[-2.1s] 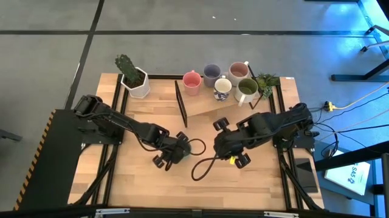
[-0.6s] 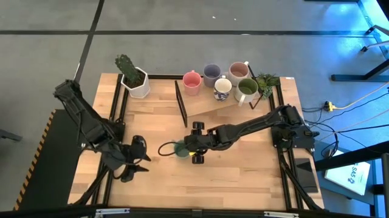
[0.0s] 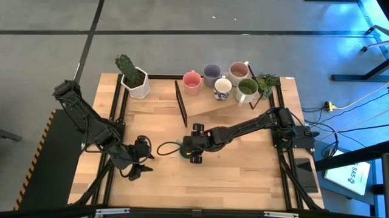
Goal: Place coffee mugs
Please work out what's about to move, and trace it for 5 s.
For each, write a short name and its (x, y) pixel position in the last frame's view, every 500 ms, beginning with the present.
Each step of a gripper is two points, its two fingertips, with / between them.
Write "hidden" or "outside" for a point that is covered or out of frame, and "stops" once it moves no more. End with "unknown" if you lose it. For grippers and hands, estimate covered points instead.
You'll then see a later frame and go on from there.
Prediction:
teal green mug: (187, 150) (188, 154) (196, 127) (201, 107) (199, 104) (198, 104) (197, 104) (198, 104) hidden hidden hidden
robot's left gripper: (154, 159)/(153, 170) (156, 155)/(156, 166) (157, 152)/(158, 163) (158, 149)/(159, 160) (159, 145)/(161, 156) (159, 144)/(161, 154) stops
robot's right gripper: (189, 147)/(190, 139) (189, 147)/(189, 147) (193, 126)/(193, 126) (201, 99)/(201, 99) (199, 97)/(199, 97) (197, 97)/(197, 97) (197, 96)/(197, 93) (197, 92)/(197, 87) (198, 116)/(198, 115) (202, 111)/(202, 111) (201, 107)/(201, 107)

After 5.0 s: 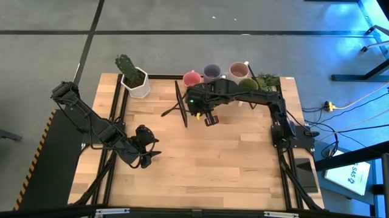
robot's left gripper: (159, 142)/(161, 152) (161, 141)/(164, 151) (146, 110)/(146, 121) (137, 113)/(132, 124) (133, 113)/(127, 123) (146, 129)/(141, 138) (149, 129)/(144, 138) stops
robot's right gripper: (201, 107)/(201, 107) (212, 104)/(212, 104) (269, 87)/(269, 87) (265, 101)/(266, 101) (283, 100)/(283, 100) (257, 127)/(257, 126) (253, 128)/(253, 128) stops

